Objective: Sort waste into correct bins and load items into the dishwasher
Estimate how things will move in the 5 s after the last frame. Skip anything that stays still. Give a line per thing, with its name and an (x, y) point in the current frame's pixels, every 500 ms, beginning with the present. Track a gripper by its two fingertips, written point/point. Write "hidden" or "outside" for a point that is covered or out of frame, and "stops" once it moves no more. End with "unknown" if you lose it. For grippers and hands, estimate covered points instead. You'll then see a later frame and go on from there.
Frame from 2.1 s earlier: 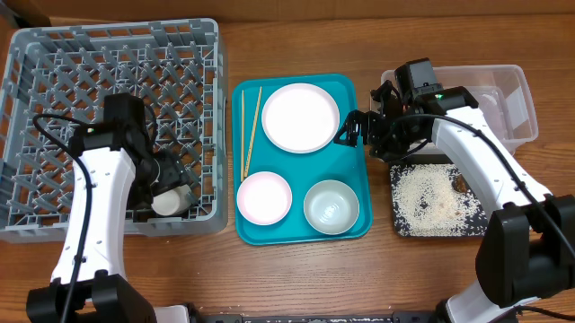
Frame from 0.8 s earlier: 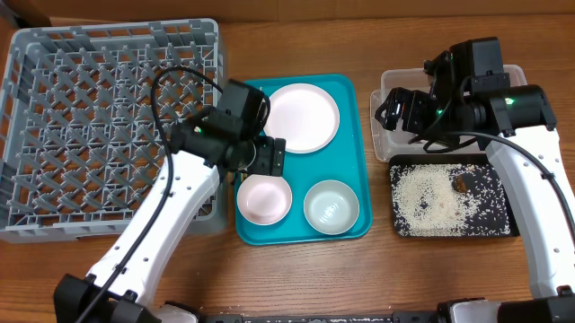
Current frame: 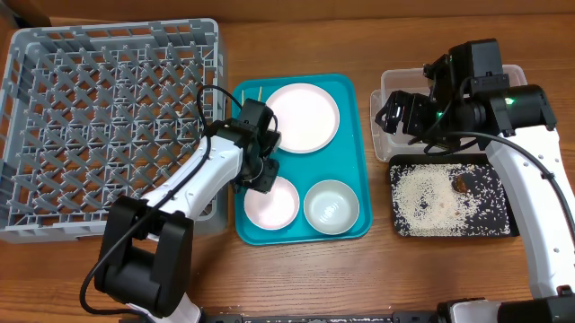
small pink bowl: (271, 203) (284, 192) (222, 110) (161, 29) (143, 20) (136, 29) (155, 30) (180, 39) stops
pale grey bowl: (331, 207) (346, 206) (346, 206) (346, 206) (346, 206) (346, 206) (346, 206) (346, 206) (346, 206) (346, 206) (340, 184)
robot's left gripper: (253, 179)/(268, 184) (260, 185)/(260, 185) (249, 158)/(249, 158) (144, 28)/(144, 28) (124, 36)/(124, 36) (125, 34)/(125, 34) (149, 43)/(153, 43) (178, 52)/(192, 55) (287, 132)/(307, 132) (319, 179)/(341, 182) (324, 196)/(324, 196)

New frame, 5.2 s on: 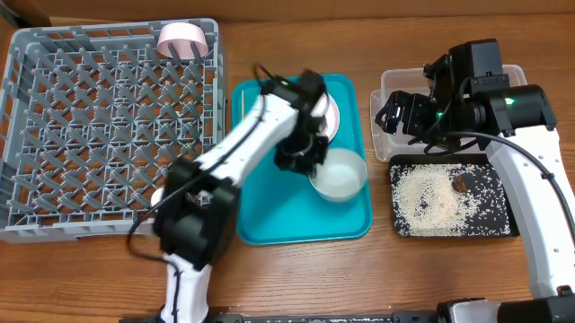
pale grey bowl: (338, 175) (178, 73) (135, 71) (137, 69) (143, 65) (155, 66) (166, 73) (177, 81) (177, 81) (177, 81) hidden
pale pink plate: (300, 118) (300, 118) (300, 118) (300, 118) (300, 118) (300, 118) (300, 118) (300, 118) (300, 118) (304, 118) (247, 107)
robot's left gripper: (314, 175)/(314, 175) (143, 67)/(143, 67) (122, 75)/(122, 75) (125, 77)/(125, 77) (128, 79)/(128, 79) (152, 81)/(166, 79) (184, 59)/(222, 59) (262, 117)/(290, 112) (264, 139)/(279, 130) (273, 135)/(273, 135) (235, 94)/(235, 94)

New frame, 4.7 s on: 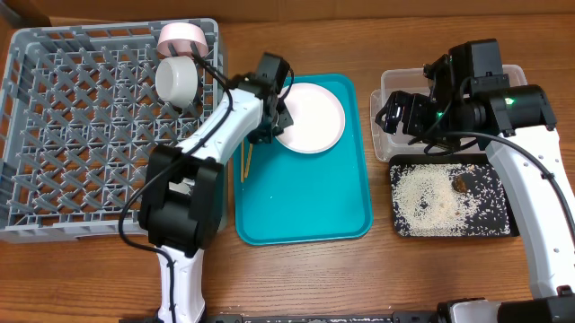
pale pink plate: (306, 118) (208, 100) (126, 89) (120, 105) (137, 118) (132, 140) (138, 142) stops
robot's left gripper: (272, 129)/(272, 129) (182, 92)/(182, 92) (88, 91)/(88, 91) (102, 113)/(102, 113) (107, 116)/(120, 114) (95, 101)/(133, 95) (219, 79)/(255, 83) (271, 110)/(301, 109) (247, 117)/(275, 114) (247, 124)/(272, 125) (259, 135)/(259, 135)

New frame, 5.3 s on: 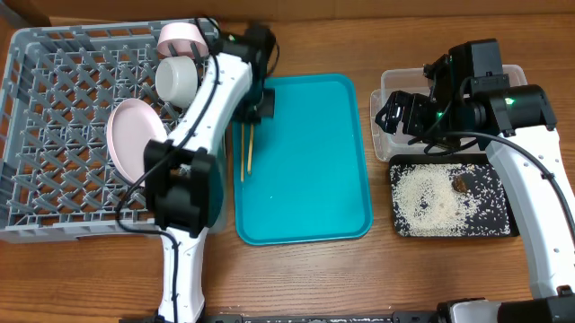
wooden chopstick: (252, 128) (206, 107) (209, 118) hidden hidden hidden hidden hidden (213, 148) stops
wooden chopstick: (243, 135) (243, 135) (243, 135) (243, 135) (243, 135) (243, 135) hidden hidden hidden (213, 153) (213, 153)
robot's left gripper: (251, 121)/(251, 121) (192, 99)/(192, 99) (194, 102)/(223, 99) (232, 125)/(259, 120) (236, 137)/(261, 136) (239, 143)/(258, 142) (246, 148)/(246, 148) (207, 98)/(207, 98) (190, 123)/(219, 122) (140, 91)/(200, 85) (141, 92)/(201, 85)

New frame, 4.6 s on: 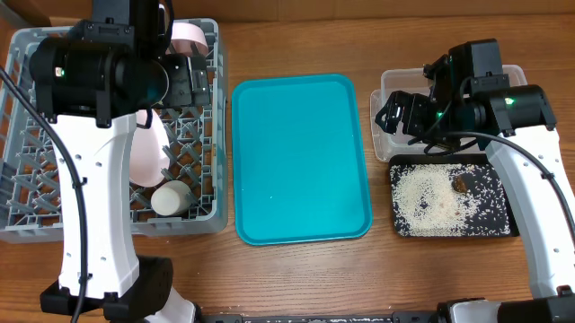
robot's left gripper: (139, 91)/(199, 85) (141, 92)/(201, 85) (142, 92)/(201, 85) (142, 92)/(201, 85) (142, 92)/(201, 85) (142, 92)/(201, 85) (105, 63)/(175, 54) (126, 137)/(187, 139) (166, 184)/(216, 189) stops
robot's right gripper: (378, 121)/(419, 133) (384, 115)/(427, 126) (432, 145)/(478, 149) (417, 180)/(459, 179) stops

